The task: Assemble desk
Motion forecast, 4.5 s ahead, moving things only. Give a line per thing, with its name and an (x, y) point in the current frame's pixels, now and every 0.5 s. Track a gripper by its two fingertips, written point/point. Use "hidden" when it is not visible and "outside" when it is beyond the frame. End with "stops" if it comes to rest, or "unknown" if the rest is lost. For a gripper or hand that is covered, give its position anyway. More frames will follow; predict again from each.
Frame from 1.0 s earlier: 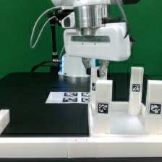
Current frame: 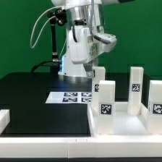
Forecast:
gripper: (94, 75)/(92, 77) (96, 74)/(90, 79) (93, 66)/(87, 70) (94, 69)/(97, 73) (92, 71)/(106, 73) (87, 76)/(112, 76) (90, 77)/(111, 77) (94, 77)/(105, 77) (94, 77)/(106, 77) (94, 58)/(116, 57)

